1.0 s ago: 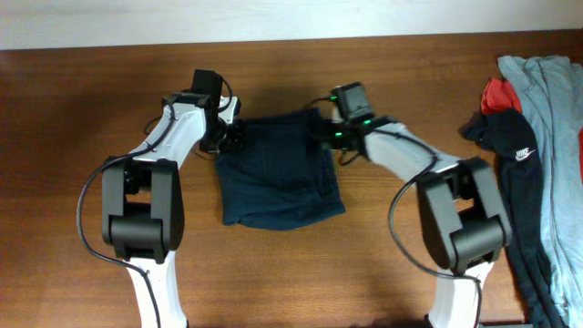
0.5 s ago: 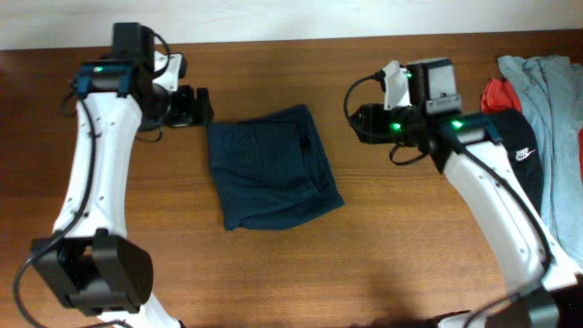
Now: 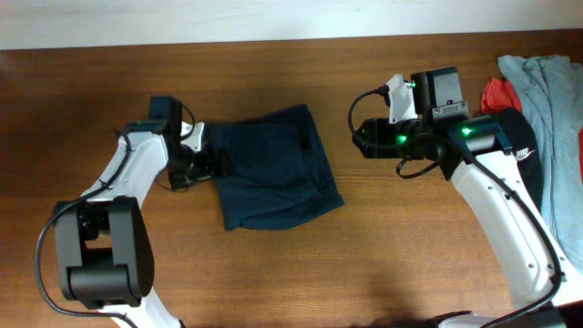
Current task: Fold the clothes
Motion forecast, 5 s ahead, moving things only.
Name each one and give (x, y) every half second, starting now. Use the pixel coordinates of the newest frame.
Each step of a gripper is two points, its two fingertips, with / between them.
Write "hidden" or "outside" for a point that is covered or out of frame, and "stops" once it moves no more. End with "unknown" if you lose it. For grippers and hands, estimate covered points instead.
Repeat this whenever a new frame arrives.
folded navy shorts: (272, 169) (262, 157) (198, 154) (103, 162) (100, 162) stops
robot's left gripper: (199, 181)/(233, 172) (226, 164)/(229, 163) (123, 156)/(123, 156) (76, 205)/(76, 205) (77, 216)/(74, 189) (77, 237)/(85, 206) (147, 150)/(188, 155) (185, 138)/(232, 165) stops
robot's right gripper: (354, 138)/(375, 138) (356, 141)/(378, 140) (359, 145)/(381, 145) (360, 151)/(381, 151) (360, 152)/(382, 152) (356, 157)/(388, 157) (363, 155)/(393, 155) (393, 153)/(441, 146) (398, 164)/(447, 159) (418, 194)/(471, 190) (410, 222)/(459, 218)

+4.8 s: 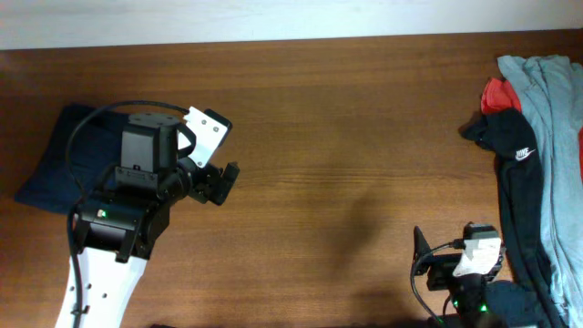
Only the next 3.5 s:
robot's left gripper: (185, 138)/(231, 165) (185, 138)/(231, 165) (185, 138)/(231, 165) (180, 130)/(229, 156) (176, 181)/(225, 201) (167, 203)/(216, 215) stops
robot's right gripper: (416, 228)/(467, 223) (402, 217)/(447, 214) stops

